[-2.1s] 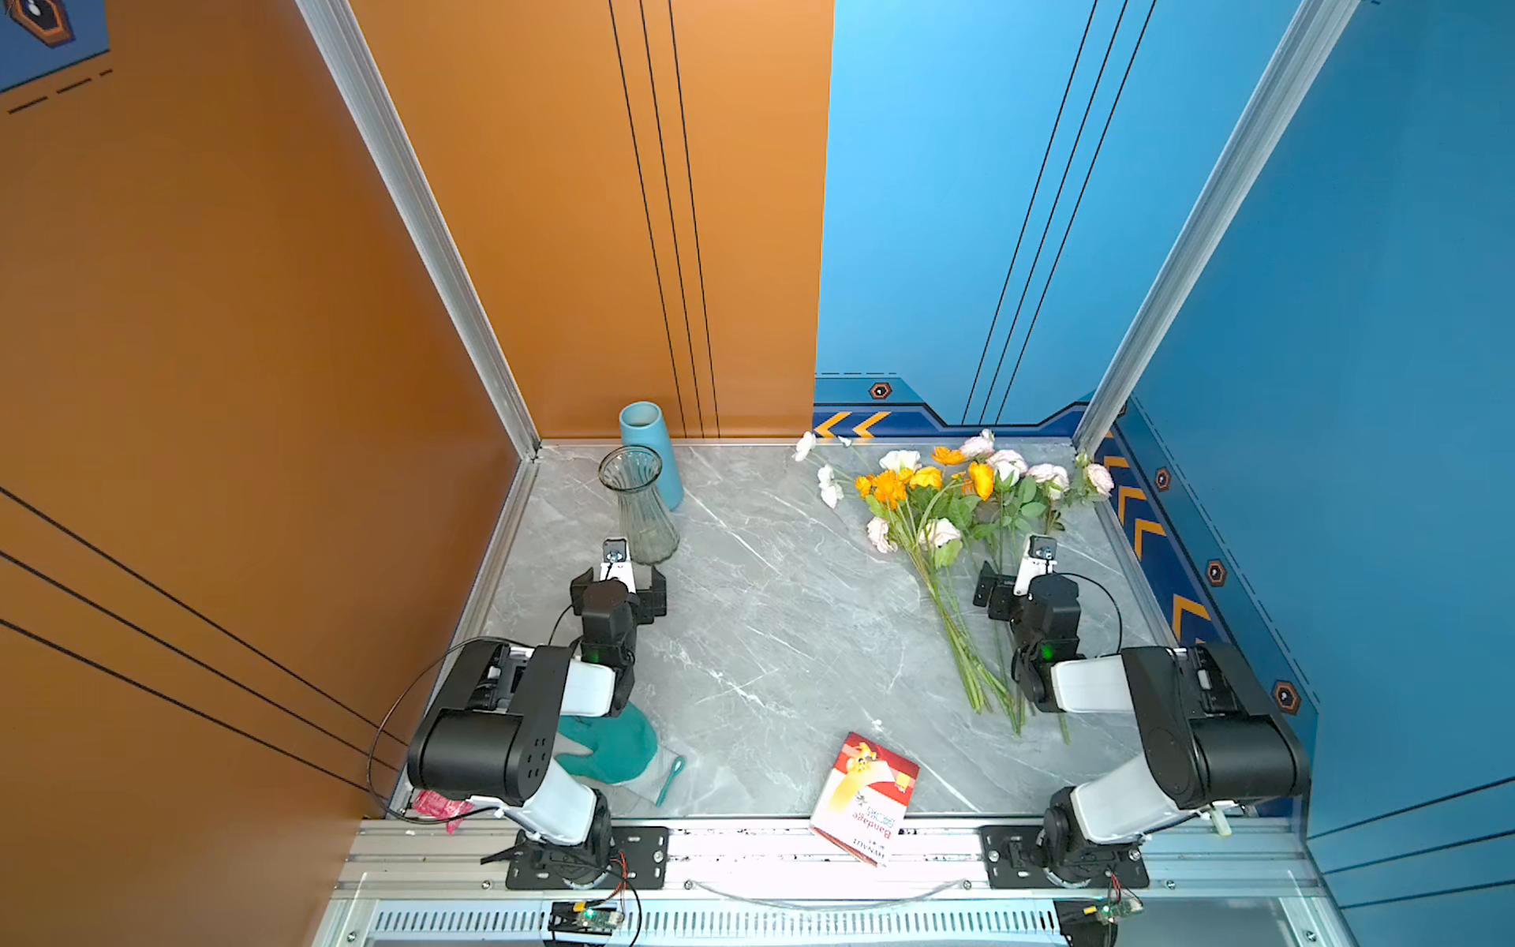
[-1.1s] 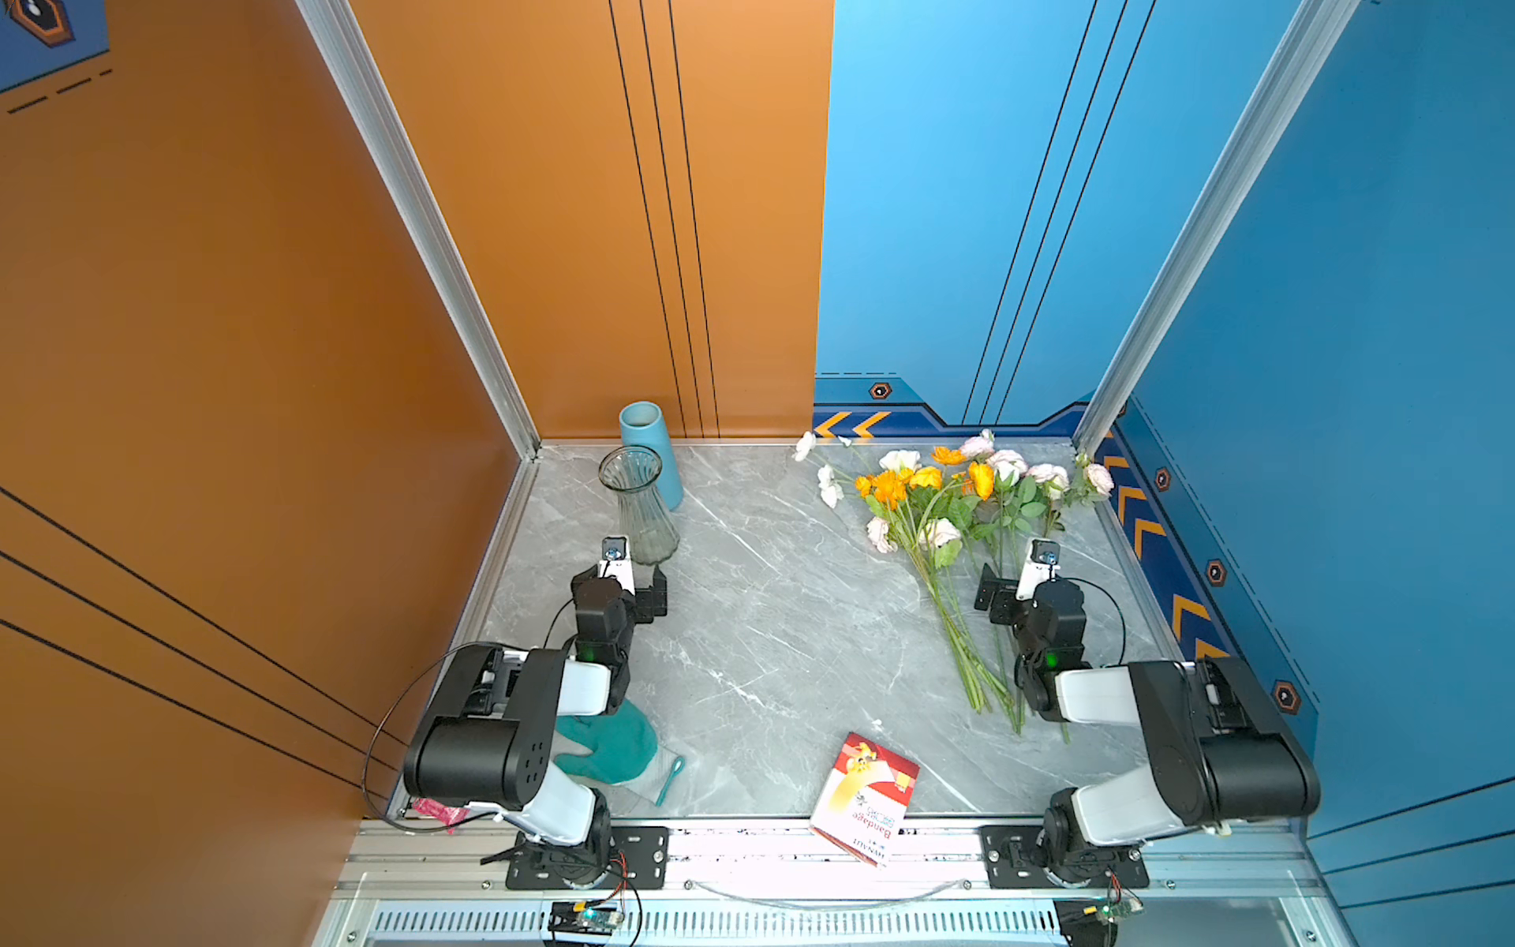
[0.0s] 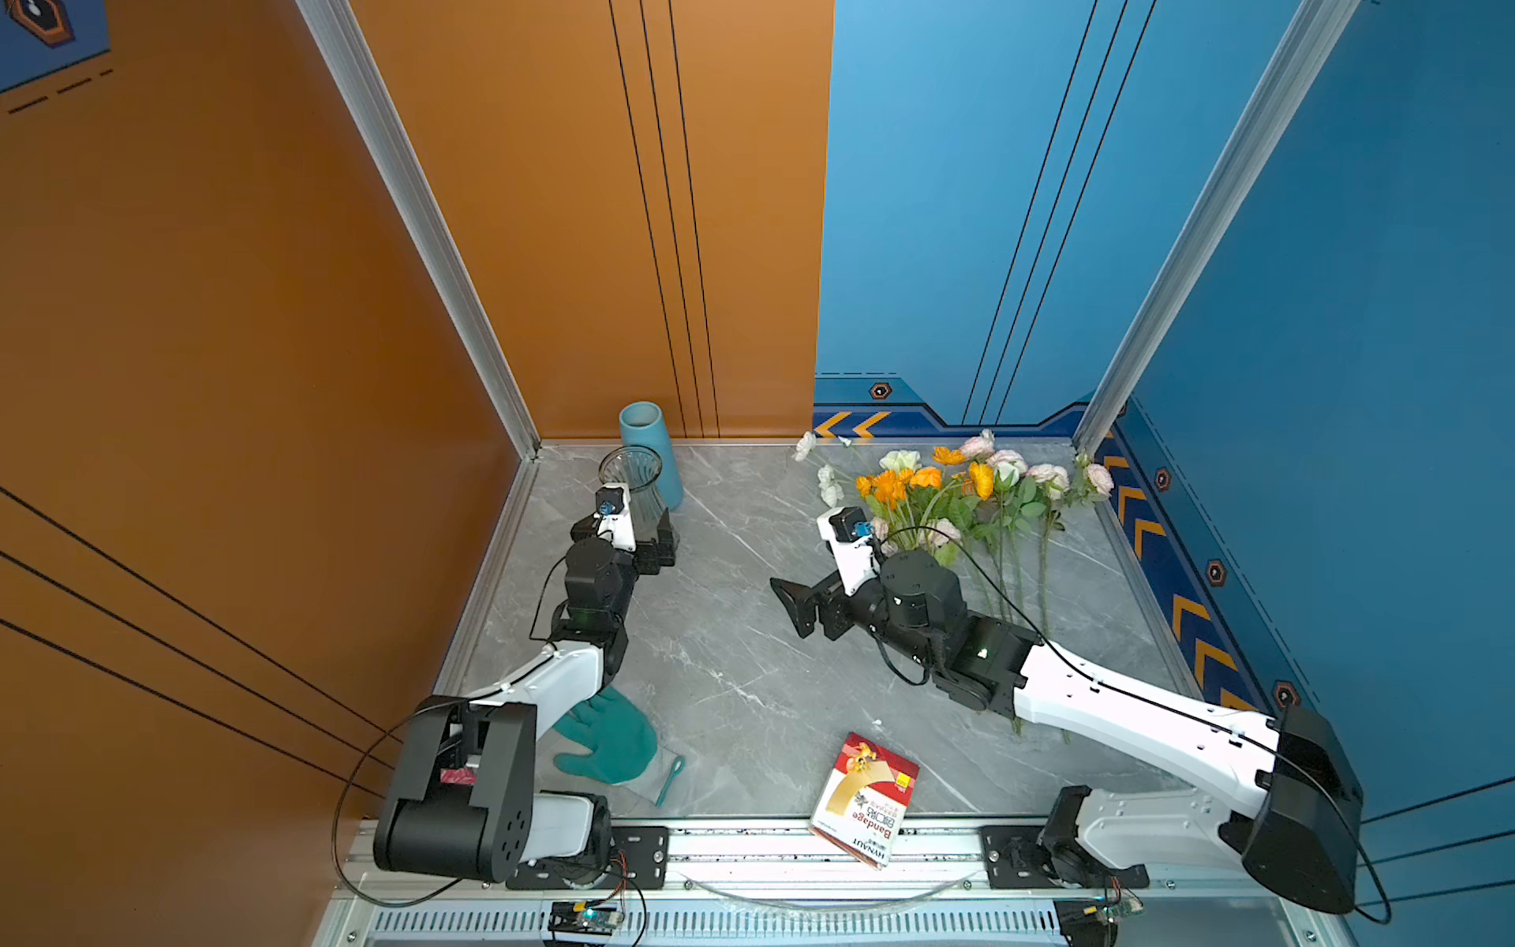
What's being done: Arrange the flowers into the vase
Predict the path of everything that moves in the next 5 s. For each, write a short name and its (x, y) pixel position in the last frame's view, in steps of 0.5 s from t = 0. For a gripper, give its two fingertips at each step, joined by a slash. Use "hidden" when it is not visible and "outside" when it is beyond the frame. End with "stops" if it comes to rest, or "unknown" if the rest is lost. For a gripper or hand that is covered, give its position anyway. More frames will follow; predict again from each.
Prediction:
clear glass vase: (639, 504) (639, 504) (639, 504) (640, 504) (665, 511) (722, 529) (804, 563) (812, 573) stops
robot's left gripper: (605, 509)/(665, 511) (604, 494)/(662, 493) (609, 485)/(665, 484) (614, 481)/(658, 481) (622, 482)/(660, 484) (684, 499)/(722, 509) (800, 535)/(835, 558) (806, 540)/(841, 562) (795, 549)/(832, 570) (773, 558)/(827, 589) (758, 575)/(817, 615)
robot's right gripper: (773, 582)/(826, 547) (742, 607)/(792, 563) (736, 609)/(785, 566) (734, 610)/(784, 566) (732, 614)/(781, 571) (782, 588)/(836, 554) (872, 603)/(929, 582) (894, 606)/(951, 590) (889, 611)/(944, 594) (890, 610)/(945, 594) (954, 590)/(1012, 599)

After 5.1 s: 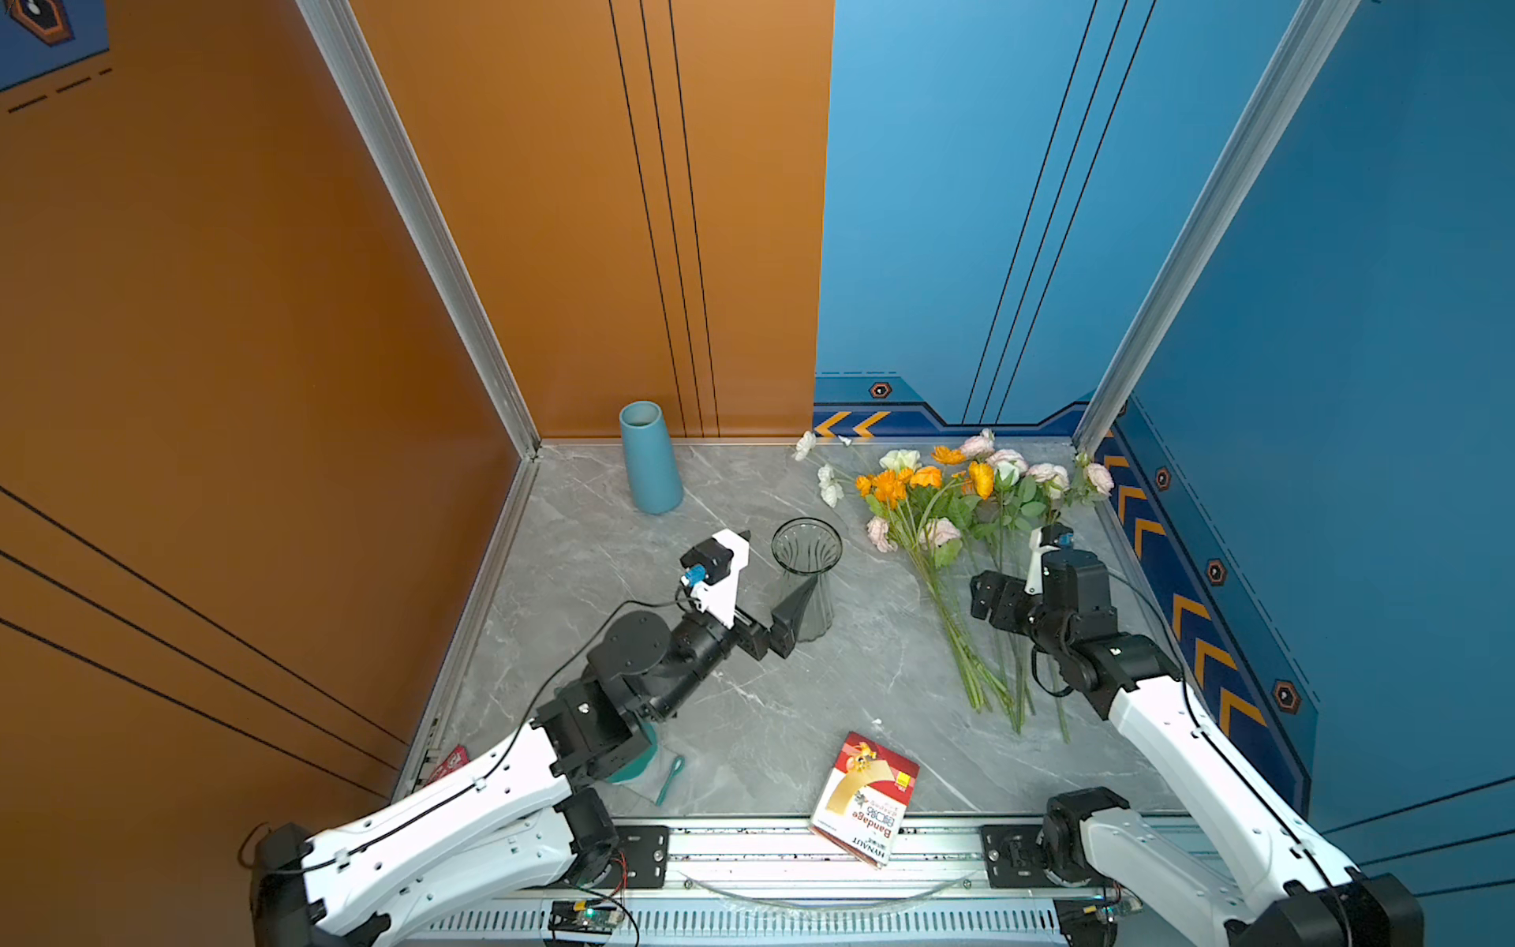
orange gerbera: (987, 571) (987, 571) (987, 571) (996, 568) (1019, 553) (1026, 495) (935, 415) (844, 336) (799, 370) (767, 431) (763, 461)
robot's left gripper: (749, 535)/(814, 577) (845, 551)/(876, 615) (835, 580)/(857, 654) (835, 568)/(859, 642) (834, 568)/(858, 642) (817, 552)/(846, 624) (775, 536)/(810, 603) (735, 530)/(767, 585) stops
robot's right gripper: (973, 583)/(1029, 598) (1005, 594)/(1030, 602) (1001, 598)/(1016, 601) (1008, 603)/(1010, 603) (1023, 572)/(1026, 573) (1063, 540)/(1066, 541) (969, 471)/(972, 470) (849, 411)/(851, 410) (799, 441)/(801, 440) (791, 491)/(794, 490) (796, 508)/(800, 506)

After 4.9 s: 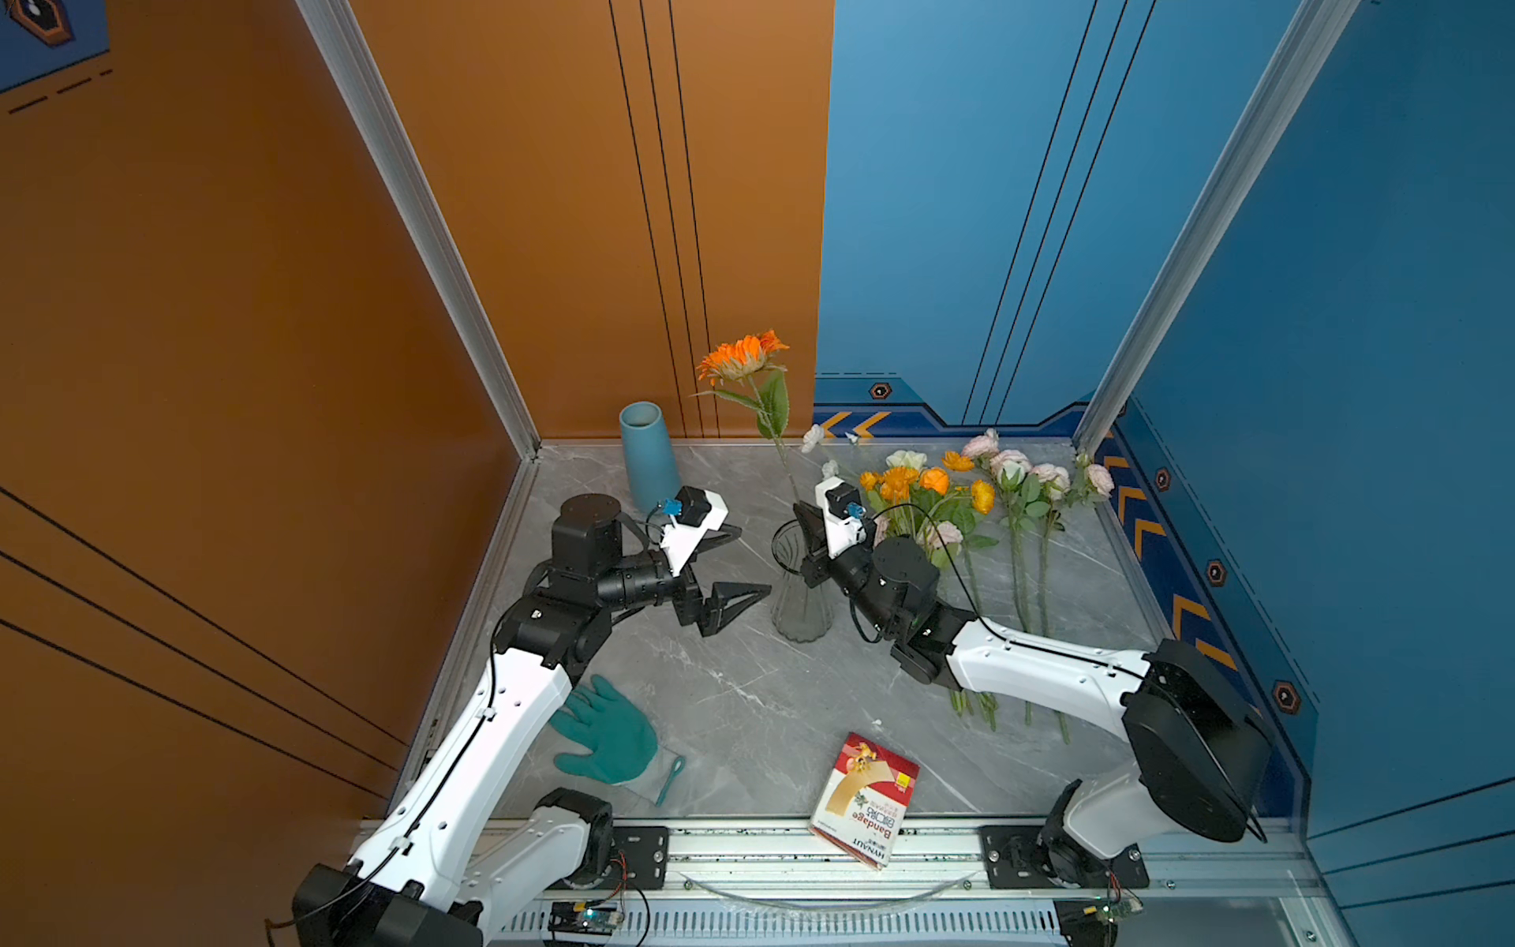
orange gerbera: (767, 455) (748, 485) stops
cream white rose: (937, 568) (937, 568) (937, 568) (937, 568) (937, 568) (941, 568) (952, 564) (977, 544) (1015, 484) (1008, 402) (930, 331)
robot's left gripper: (739, 533)/(768, 588) (740, 533)/(768, 588) (762, 547)/(786, 605) (808, 586)/(832, 653) (809, 585)/(833, 651) (809, 585)/(833, 651) (809, 585)/(833, 652) (827, 594)/(851, 661) (826, 591)/(851, 659) (814, 581)/(841, 651) (750, 535)/(787, 598)
robot's right gripper: (796, 506)/(799, 505) (793, 520)/(803, 515) (814, 518)/(842, 507) (948, 526)/(976, 530) (928, 600)/(941, 602) (930, 607)/(935, 607) (944, 598)/(947, 598) (971, 593)/(974, 593) (1020, 540)/(1023, 541) (1002, 513)/(1006, 513) (905, 464)/(908, 463)

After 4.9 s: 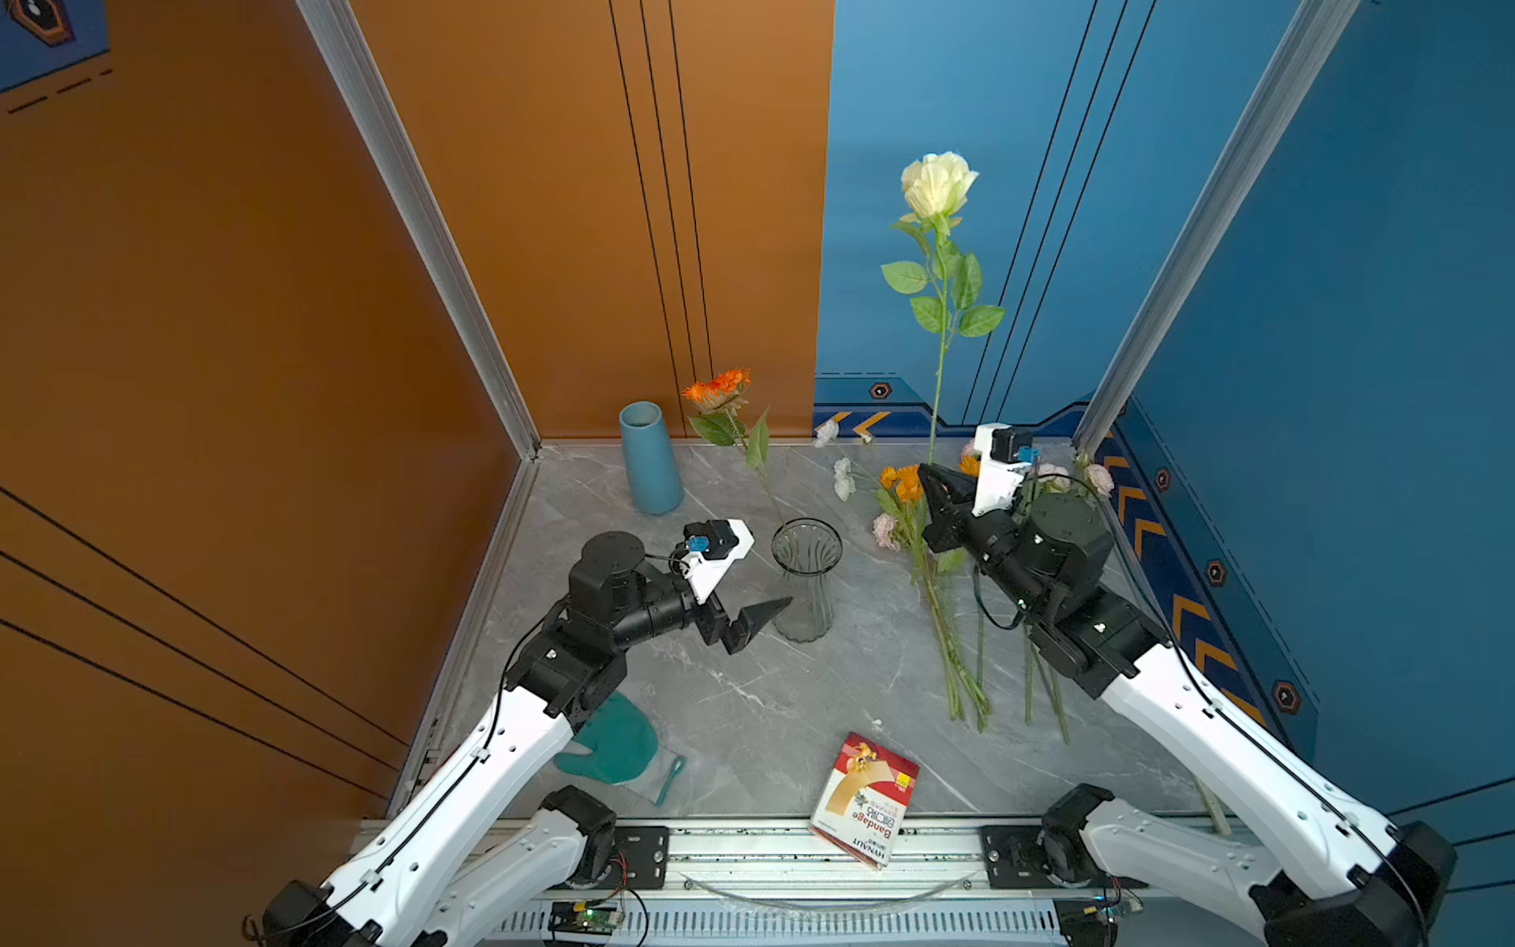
cream white rose: (937, 331) (879, 331) (838, 354) (819, 395) (808, 427) (816, 451) (833, 473) stops
robot's left gripper: (752, 537)/(789, 600) (746, 531)/(784, 592) (734, 526)/(774, 586) (733, 524)/(772, 585) (733, 525)/(772, 585) (734, 526)/(773, 587) (736, 525)/(774, 586) (749, 532)/(784, 593) (800, 568)/(828, 634) (803, 572)/(831, 636) (812, 581)/(838, 646)
robot's right gripper: (922, 468)/(925, 467) (848, 435)/(851, 434) (807, 471)/(811, 471) (803, 494)/(806, 494) (799, 518)/(803, 517) (795, 531)/(804, 528) (793, 534)/(807, 529) (824, 526)/(862, 517) (951, 542)/(988, 548) (954, 625)/(976, 629) (954, 633)/(970, 637)

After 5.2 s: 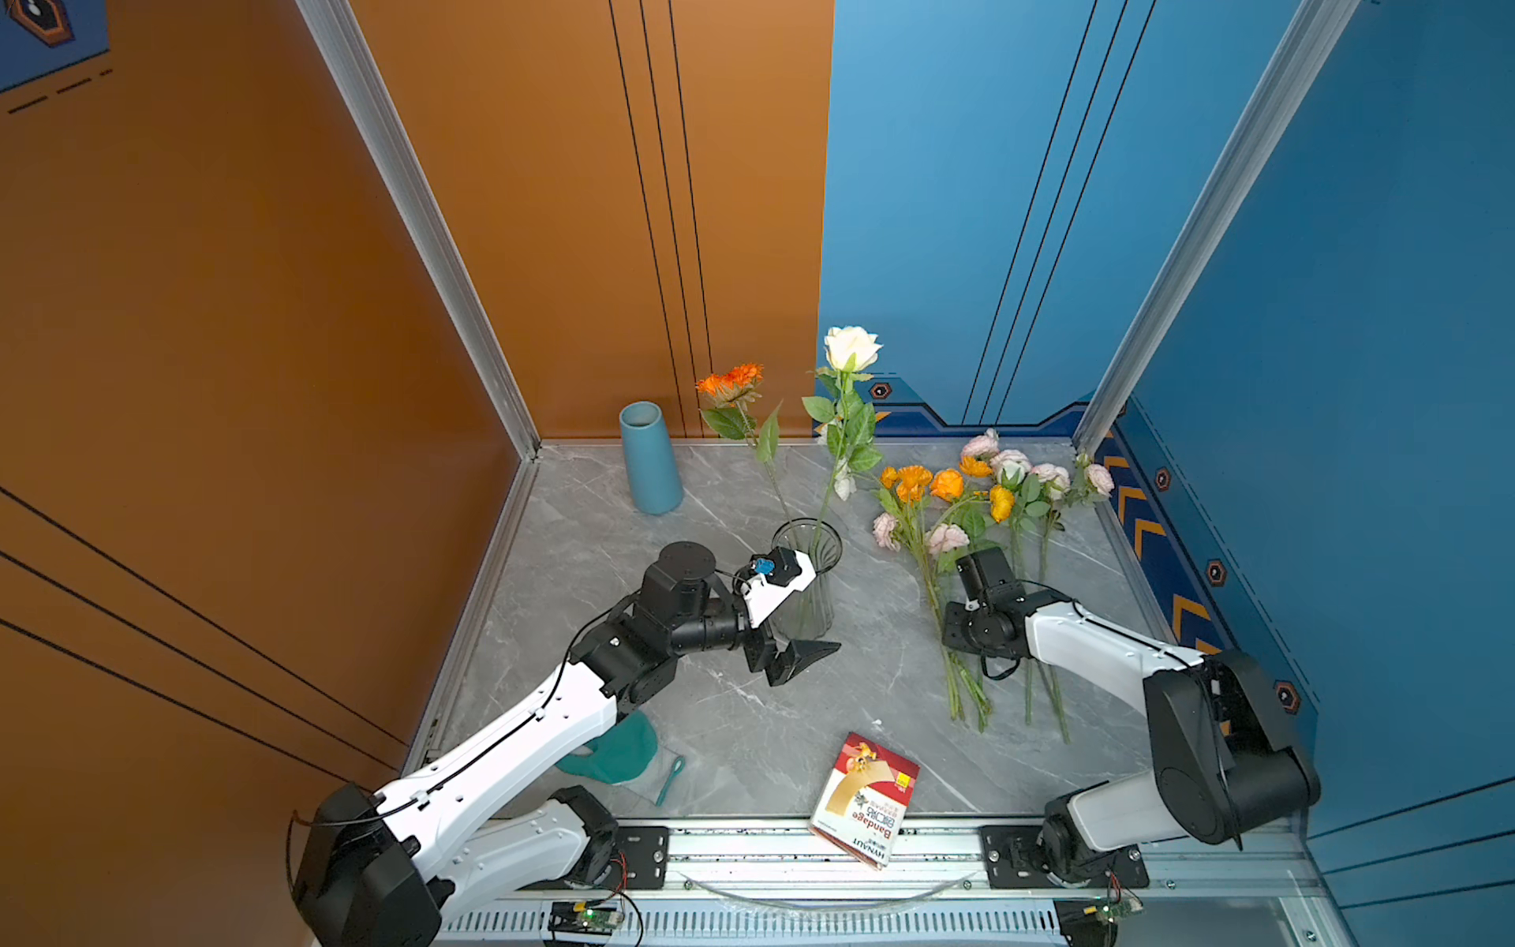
pink two-bloom flower stem: (937, 599) (939, 598) (953, 585) (988, 545) (1025, 498) (1031, 455) (1025, 386) (900, 355) (794, 405) (749, 458) (731, 500)
small white flower spray: (904, 549) (907, 549) (920, 547) (936, 545) (930, 561) stops
orange multi-bloom flower spray: (933, 575) (935, 575) (942, 570) (935, 567) (897, 578) stops
robot's left gripper: (812, 581)/(838, 646) (812, 581)/(837, 647) (812, 583)/(837, 648) (812, 583)/(837, 650) (812, 583)/(836, 652) (783, 559)/(813, 625) (748, 542)/(787, 610) (730, 559)/(772, 622) (719, 554)/(763, 611) stops
robot's right gripper: (952, 633)/(967, 636) (953, 632)/(959, 633) (961, 614)/(964, 614) (1014, 570)/(1018, 569) (1053, 531)/(1056, 531) (1036, 519)/(1040, 520) (1008, 481)/(1012, 481) (895, 461)/(898, 459) (796, 477)/(798, 475) (775, 518)/(776, 515) (773, 540)/(775, 537)

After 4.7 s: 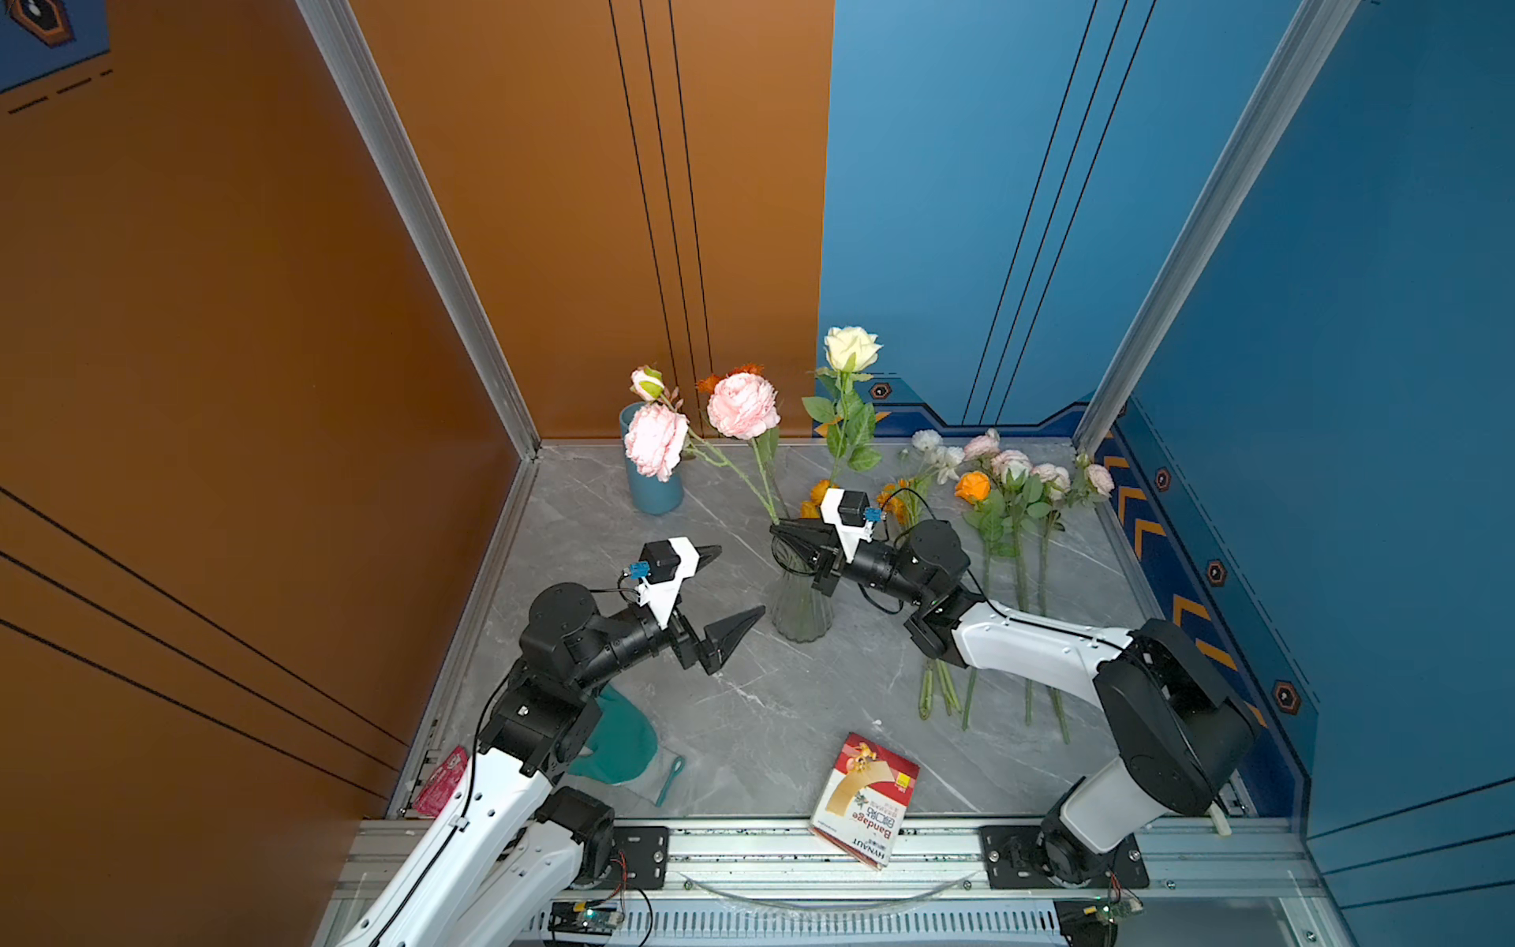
pink two-bloom flower stem: (739, 478) (726, 514) (732, 529) (746, 526) stops
small white flower spray: (930, 561) (930, 561) (930, 561) (930, 561) (930, 561) (930, 561) (930, 561) (930, 561) (930, 561) (940, 559) (963, 552)
robot's left gripper: (720, 550)/(762, 608) (730, 554)/(768, 611) (732, 555)/(770, 611) (748, 564)/(781, 622) (770, 551)/(801, 617) (820, 536)/(844, 605) (830, 567)/(852, 636) stops
robot's right gripper: (772, 527)/(774, 524) (774, 544)/(776, 540) (773, 550)/(779, 538) (784, 560)/(804, 520) (829, 558)/(874, 502) (943, 548)/(989, 545) (932, 596)/(948, 599) (923, 602)/(937, 604) (923, 598)/(931, 600) (931, 596)/(934, 596) (957, 589)/(959, 590)

